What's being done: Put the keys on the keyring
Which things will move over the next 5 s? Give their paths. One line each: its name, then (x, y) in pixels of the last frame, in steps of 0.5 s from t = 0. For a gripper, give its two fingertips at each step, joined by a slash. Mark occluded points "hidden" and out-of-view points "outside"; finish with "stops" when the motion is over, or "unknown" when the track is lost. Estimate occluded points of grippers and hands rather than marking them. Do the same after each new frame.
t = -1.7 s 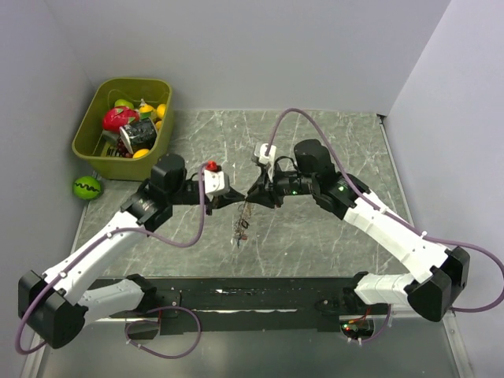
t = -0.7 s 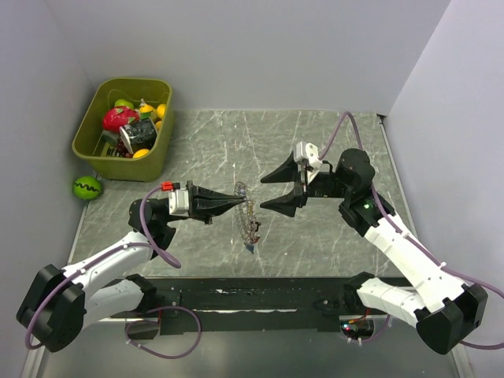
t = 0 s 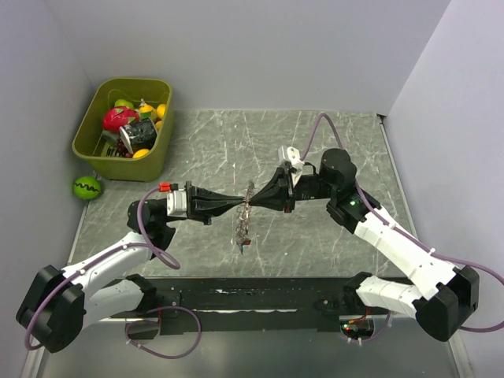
large metal keyring with tagged keys: (245, 216) (241, 215) (243, 219) (242, 223) (241, 227) (242, 226) (243, 225) (243, 225) (244, 226) (244, 228) (243, 230)
robot's left gripper: (244, 200)/(244, 200) (243, 201)/(243, 201) (242, 206)/(242, 206) (240, 210)/(240, 210) stops
robot's right gripper: (248, 202)/(248, 202) (246, 204)/(246, 198) (255, 196)/(260, 176) (248, 187)/(252, 180) (248, 196)/(249, 190) (251, 200)/(254, 194) (251, 199)/(252, 196) (247, 201)/(247, 200) stops

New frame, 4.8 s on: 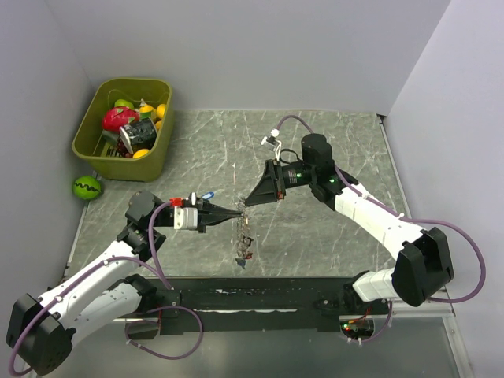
robot's right gripper: (244, 203)/(245, 202) (244, 203)/(245, 201) (249, 197)/(250, 196) (249, 198)/(250, 197) (250, 199)/(250, 198) (251, 203)/(250, 201) (250, 206)/(252, 202) (252, 202)/(254, 198) (253, 203)/(255, 200) (250, 203)/(251, 201) (248, 206)/(249, 203)

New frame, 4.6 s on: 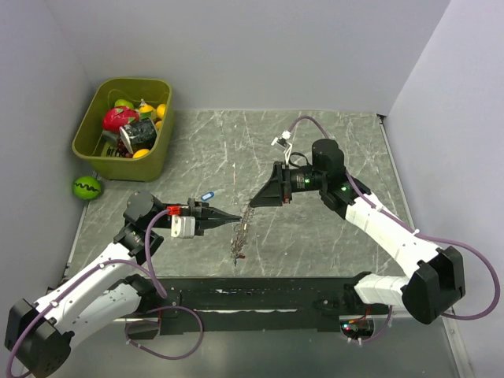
robot's right gripper: (249, 204)/(251, 201) (248, 206)/(249, 204) (247, 207)/(248, 205) (245, 207)/(246, 205) (241, 207)/(241, 207) (241, 206)/(241, 206) (244, 206)/(244, 206) (244, 209)/(243, 208) stops

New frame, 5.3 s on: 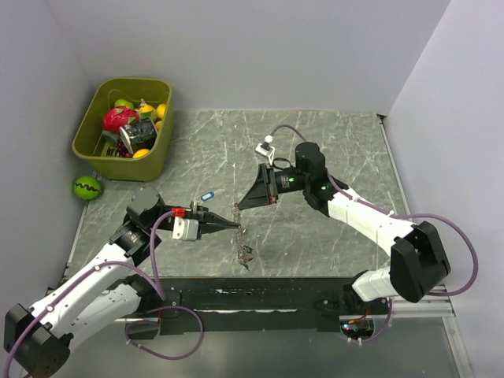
large metal keyring with tagged keys: (241, 235) (242, 241) (243, 246) (246, 243) (245, 238) stops
robot's left gripper: (239, 226)/(239, 226) (239, 227)/(239, 227) (240, 226)/(240, 226) (245, 234)/(245, 234) (246, 238)/(246, 238) (244, 237)/(244, 237) (245, 228)/(245, 239) (241, 205)/(247, 231) (234, 207)/(237, 220) (234, 231)/(236, 230) (242, 224)/(245, 224)
robot's right gripper: (238, 207)/(238, 207) (235, 211)/(235, 211) (239, 212)/(239, 212) (241, 218)/(241, 218) (244, 216)/(244, 216) (246, 217)/(246, 217) (247, 218)/(247, 218) stops

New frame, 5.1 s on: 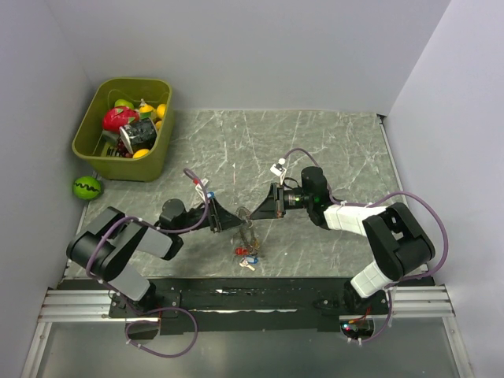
large metal keyring with tagged keys: (247, 235) (247, 235) (246, 236) (245, 237) (246, 235) (248, 232) (249, 231) (252, 230) (252, 229) (248, 227) (252, 225)
robot's left gripper: (244, 222)/(246, 222) (249, 222)/(249, 222) (253, 217)/(253, 217) (250, 219)/(250, 219) (247, 219)/(247, 219) (248, 216)/(248, 216) (248, 217)/(248, 217) (248, 216)/(248, 216) (235, 197)/(240, 210) (238, 208)/(238, 214) (244, 208)/(243, 215)
robot's right gripper: (251, 216)/(251, 216) (251, 215)/(251, 215) (253, 210)/(254, 210) (261, 204)/(265, 201) (266, 210)/(266, 201) (253, 223)/(253, 216) (250, 221)/(251, 214) (247, 219)/(247, 219) (247, 217)/(247, 217) (249, 214)/(249, 214) (249, 213)/(249, 213)

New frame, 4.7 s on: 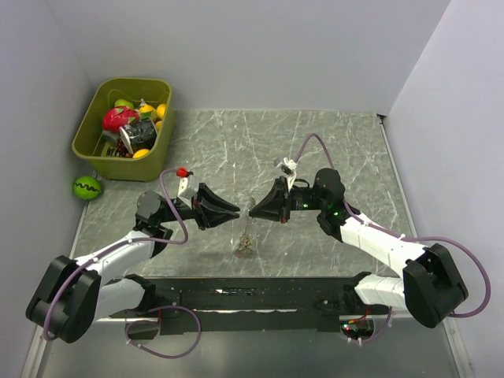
large metal keyring with tagged keys: (247, 227) (254, 224) (255, 221) (255, 216) (256, 217) (254, 217) (253, 215) (255, 213) (252, 216) stops
robot's left gripper: (239, 209)/(239, 215) (245, 209)/(245, 215) (245, 202)/(245, 211) (250, 208)/(250, 210) (246, 201)/(246, 206) (251, 201)/(251, 207) (253, 200)/(253, 203) (253, 199)/(253, 201) stops
robot's right gripper: (249, 213)/(249, 213) (248, 212)/(248, 212) (253, 208)/(253, 208) (254, 202)/(254, 202) stops

